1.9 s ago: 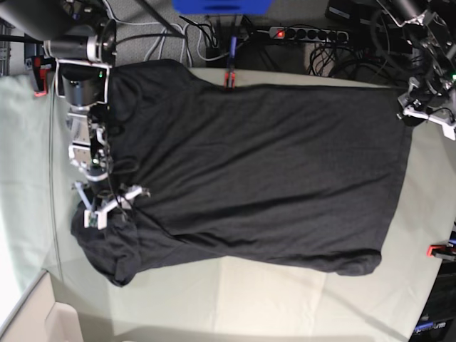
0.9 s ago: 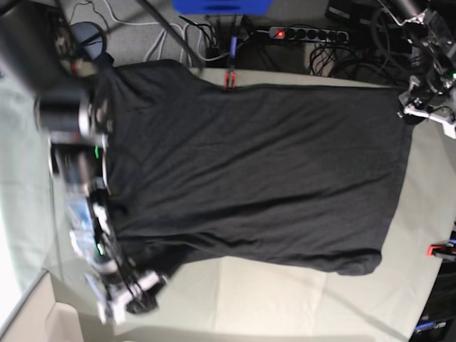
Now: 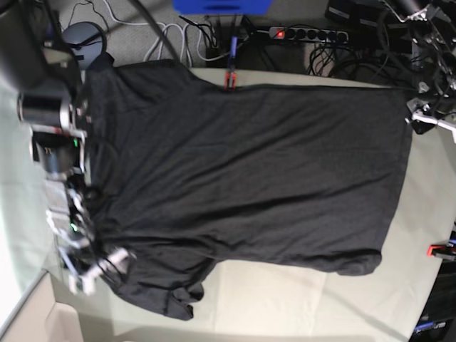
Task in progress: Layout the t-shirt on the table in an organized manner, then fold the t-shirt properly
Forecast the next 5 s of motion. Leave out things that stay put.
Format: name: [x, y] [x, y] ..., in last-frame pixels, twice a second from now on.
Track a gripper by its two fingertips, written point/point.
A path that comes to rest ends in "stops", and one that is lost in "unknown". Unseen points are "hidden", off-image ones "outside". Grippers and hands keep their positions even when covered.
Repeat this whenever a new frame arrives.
dark t-shirt: [234, 178] [234, 178] [234, 178] [234, 178] [234, 178] [234, 178] [234, 178] [233, 178] [230, 180] [225, 193] [219, 206]
robot's left gripper: [433, 120]/[417, 129] [447, 123]/[431, 132] [432, 127]/[414, 134] [413, 100]/[395, 106] [417, 104]/[399, 109] [410, 108]/[409, 108] [410, 108]/[409, 108] [416, 118]/[415, 119] [419, 126]/[418, 127] [422, 150]/[421, 150] [414, 177]/[413, 177]
robot's right gripper: [124, 283]/[96, 281] [62, 197]/[35, 193] [84, 118]/[56, 115] [88, 99]/[60, 95] [89, 91]/[61, 88] [91, 83]/[62, 81] [103, 93]/[79, 90] [85, 85]/[85, 85] [66, 114]/[66, 114] [50, 136]/[50, 136] [60, 169]/[59, 168]

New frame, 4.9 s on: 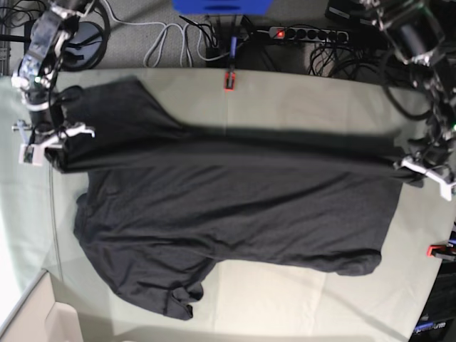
dark t-shirt: [220, 204] [212, 215] [213, 216] [213, 217] [213, 217] [214, 217] [215, 219] [218, 221] [220, 222] stops
robot's left gripper: [418, 175]/[417, 175] [406, 195]/[406, 196] [397, 199]/[395, 200] [412, 176]/[390, 187] [406, 169]/[390, 177] [402, 182]/[401, 183] [403, 182]/[402, 183] [403, 182]/[402, 183] [402, 177]/[401, 177] stops
robot's right gripper: [62, 165]/[61, 165] [55, 192]/[54, 192] [60, 198]/[58, 198] [63, 186]/[43, 184] [60, 167]/[40, 162] [65, 163]/[45, 158] [71, 144]/[67, 143] [75, 226]/[74, 226] [112, 255]/[98, 255] [92, 168]/[71, 169] [92, 162]/[90, 162]

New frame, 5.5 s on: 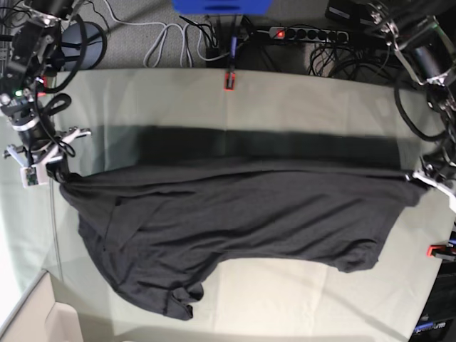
dark t-shirt: [224, 222] [217, 224] [216, 215] [219, 207] [226, 194] [228, 183] [229, 173] [229, 168] stops
robot's left gripper: [426, 179]/[425, 179] [434, 180]/[433, 181] [428, 176]/[427, 176] [435, 158]/[434, 159] [432, 135]/[431, 135] [429, 112]/[427, 113] [418, 101]/[417, 101] [431, 95]/[415, 96] outside/[443, 208] [396, 233]/[382, 238] [391, 225]/[376, 229]
robot's right gripper: [66, 177]/[63, 177] [31, 184]/[29, 184] [31, 164]/[29, 164] [22, 156]/[20, 156] [45, 128]/[42, 129] [56, 89]/[54, 89] [61, 82]/[59, 82] [46, 84]/[36, 83] [32, 101]/[22, 99] [26, 116]/[16, 114] [23, 131]/[13, 128]

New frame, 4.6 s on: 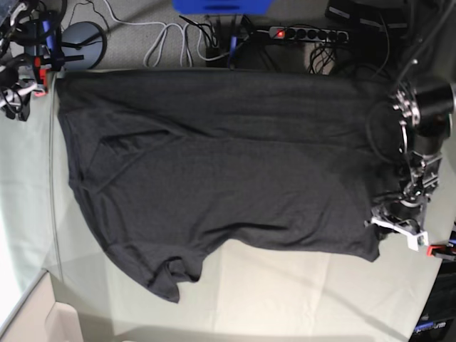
dark t-shirt: [229, 167] [229, 167] [229, 167] [229, 167] [229, 167] [229, 167] [231, 165] [232, 161] [230, 158] stops
robot's left gripper: [393, 231]/[380, 236] [390, 215]/[375, 219] [387, 213]/[381, 214] [384, 214]/[383, 214] [384, 214]/[383, 214] [389, 213]/[389, 213] [396, 207]/[395, 207] [401, 197]/[401, 197] [386, 185]/[386, 185] [396, 179]/[395, 179] [399, 182]/[395, 182]
robot's right gripper: [26, 116]/[16, 114] [20, 136]/[10, 134] [46, 186]/[35, 186] [85, 217]/[73, 216] [92, 209]/[76, 208] [92, 199]/[91, 199] [74, 185]/[73, 185] [69, 173]/[68, 173] [74, 166]/[73, 166] [74, 158]/[73, 159] [72, 152]/[65, 153]

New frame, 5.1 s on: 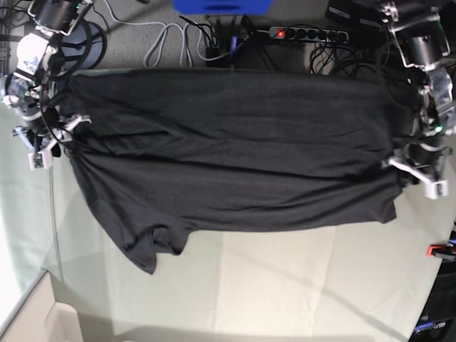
dark t-shirt: [231, 155] [231, 155] [231, 155] [231, 155] [231, 155] [231, 155] [231, 155] [235, 160] [240, 167] [237, 164] [235, 162]
robot's left gripper: [411, 182]/[401, 184] [426, 212]/[410, 220] [398, 208]/[383, 217] [391, 209]/[388, 211] [391, 215]/[390, 215] [391, 215]/[390, 215] [383, 215]/[382, 216] [395, 247]/[394, 247] [401, 277]/[400, 277] [399, 260]/[397, 260] [396, 243]/[395, 243]
robot's right gripper: [73, 151]/[60, 153] [69, 172]/[53, 173] [77, 166]/[61, 168] [72, 190]/[56, 192] [111, 240]/[96, 241] [110, 226]/[92, 225] [106, 219]/[89, 218] [94, 226]/[93, 226] [69, 260]/[68, 260] [95, 236]/[81, 236] [99, 231]/[82, 228]

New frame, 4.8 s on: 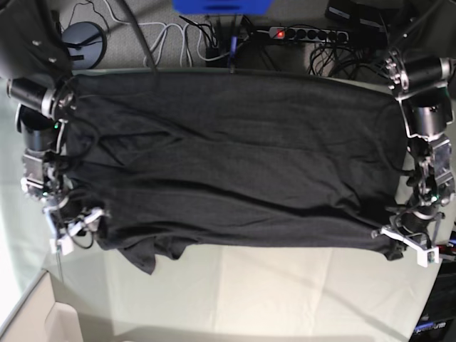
dark t-shirt: [235, 162] [234, 162] [234, 161] [234, 162] [235, 160] [238, 148] [234, 137] [235, 129] [231, 125] stops
robot's left gripper: [397, 249]/[395, 249] [395, 241]/[394, 242] [395, 239]/[393, 240] [396, 245]/[395, 246] [398, 251]/[397, 252] [417, 217]/[416, 218] [413, 200]/[412, 201] [421, 188]/[420, 188] [423, 158]/[422, 159] [414, 132]/[409, 135] [419, 129]/[405, 137]
robot's right gripper: [102, 234]/[85, 232] [101, 230]/[84, 227] [101, 220]/[100, 220] [77, 243]/[76, 243] [80, 237]/[78, 237] [88, 190]/[87, 190] [91, 157]/[90, 157] [71, 147]/[70, 147] [77, 128]/[76, 128] [89, 112]/[81, 114] [58, 139]/[40, 139]

